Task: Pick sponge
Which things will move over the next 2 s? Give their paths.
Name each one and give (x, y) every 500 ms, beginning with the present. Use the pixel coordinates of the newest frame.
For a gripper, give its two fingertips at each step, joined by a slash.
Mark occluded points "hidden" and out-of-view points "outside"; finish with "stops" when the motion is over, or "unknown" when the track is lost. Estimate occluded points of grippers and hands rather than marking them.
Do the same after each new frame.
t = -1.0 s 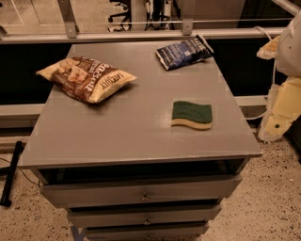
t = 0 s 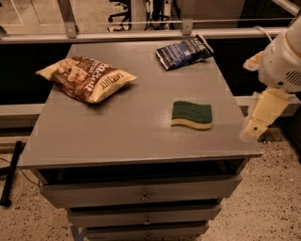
white gripper with yellow fingers: (245, 138)/(245, 65) (221, 138)/(226, 77) (207, 137)/(215, 83) (199, 135)/(207, 89) (193, 129)/(198, 102)

